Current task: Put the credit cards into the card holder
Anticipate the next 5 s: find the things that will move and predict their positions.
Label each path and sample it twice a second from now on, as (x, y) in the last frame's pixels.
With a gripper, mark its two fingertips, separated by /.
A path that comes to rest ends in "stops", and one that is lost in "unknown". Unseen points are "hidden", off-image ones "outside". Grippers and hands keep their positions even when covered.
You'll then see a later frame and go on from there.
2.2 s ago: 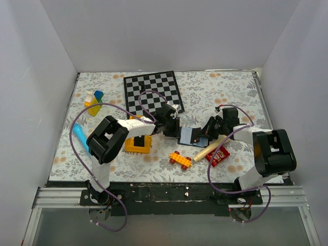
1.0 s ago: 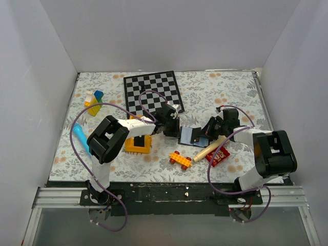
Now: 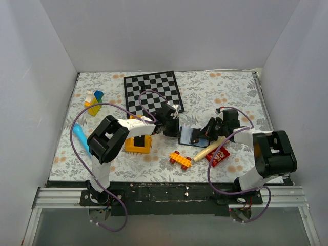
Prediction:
black credit card: (195, 136) (193, 136) (189, 135) (189, 136) (191, 137) (191, 137) (191, 137) (189, 136) (188, 138) stops
robot's right gripper: (196, 136)/(196, 136) (194, 136)/(194, 136) (191, 135)/(191, 135) (190, 136)/(193, 138) (195, 135)/(201, 138) (200, 140)/(200, 140) (197, 139)/(197, 139) (193, 138)/(193, 138) (197, 133)/(201, 134) (208, 134)/(218, 135) (210, 137)/(216, 137)

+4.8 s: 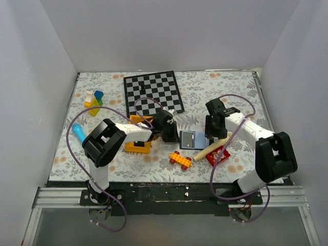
black folding card holder: (195, 140) (195, 140) (191, 140) (188, 139) (188, 140) (187, 139) (186, 140) (186, 140) (184, 140) stops
robot's left gripper: (179, 142)/(180, 142) (179, 142)/(180, 142) (179, 142)/(180, 142) (179, 142)/(180, 142) (175, 146)/(176, 146) (166, 146)/(167, 146) (179, 126)/(179, 126) (184, 140)/(184, 140) (183, 143)/(183, 143) (178, 139)/(179, 139) (174, 141)/(175, 141)
robot's right gripper: (209, 137)/(218, 138) (214, 137)/(214, 137) (200, 126)/(200, 126) (182, 134)/(182, 134) (178, 133)/(183, 134) (193, 133)/(199, 134) (190, 137)/(195, 137) (188, 137)/(193, 138) stops

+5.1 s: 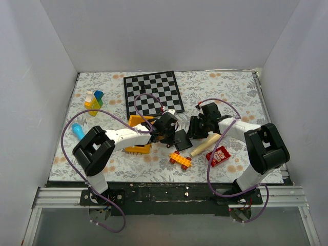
black folding card holder: (183, 140) (183, 139) (183, 139) (185, 138) hidden (198, 133) (192, 136) stops
robot's left gripper: (173, 141)/(174, 141) (173, 144)/(173, 144) (174, 143)/(174, 143) (175, 142)/(175, 142) (161, 129)/(163, 129) (151, 132)/(153, 132) (151, 133)/(153, 132) (173, 129)/(176, 129) (177, 134)/(181, 134) (178, 134)/(181, 134) (159, 121)/(175, 120)
robot's right gripper: (186, 137)/(192, 138) (184, 138)/(190, 139) (183, 139)/(186, 139) (186, 137)/(186, 137) (204, 122)/(204, 122) (199, 130)/(199, 130) (180, 134)/(189, 131) (202, 127)/(212, 128) (197, 130)/(204, 131) (198, 131)/(202, 132) (197, 129)/(201, 129)

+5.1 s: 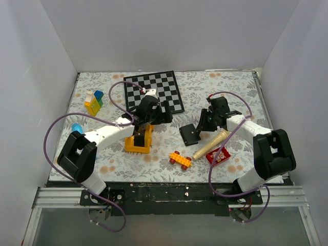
robot's left gripper: (156, 119)/(173, 117) (159, 121)/(175, 120) (172, 121)/(188, 123) (177, 127)/(191, 130) (183, 132)/(187, 133) (184, 134)/(187, 135) (184, 135)/(187, 136) stops
robot's right gripper: (197, 129)/(201, 129) (198, 129)/(201, 129) (198, 129)/(200, 129) (199, 129)/(199, 129) (199, 129)/(199, 129) (196, 130)/(196, 130) (195, 130)/(195, 131) (190, 129)/(193, 130) (189, 130)/(190, 130) (196, 122)/(198, 122) (199, 129)/(199, 129)

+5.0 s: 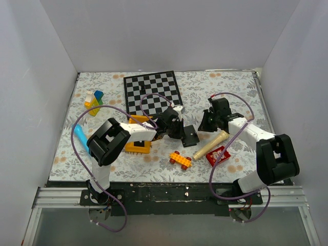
robot's right gripper: (199, 129)/(199, 129) (197, 136)/(197, 136) (199, 137)/(199, 137) (198, 135)/(201, 136) (197, 132)/(199, 133) (195, 133)/(197, 134) (193, 134)/(195, 134) (192, 134)/(194, 134) stops

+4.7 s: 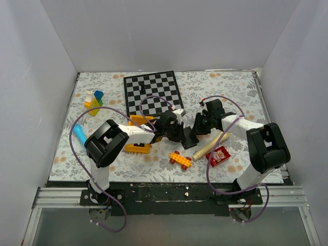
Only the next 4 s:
robot's left gripper: (185, 139)/(186, 140) (185, 140)/(186, 140) (185, 140)/(186, 140) (186, 140)/(186, 140) (186, 140)/(186, 140) (186, 140)/(186, 140) (186, 140)/(186, 141) (177, 121)/(185, 123) (139, 126)/(158, 127)
robot's right gripper: (190, 134)/(192, 134) (190, 134)/(191, 134) (189, 134)/(190, 134) (188, 134)/(189, 134) (188, 134)/(189, 134) (188, 134)/(189, 134) (189, 137)/(191, 137) (194, 133)/(205, 132) (204, 142)/(219, 143)

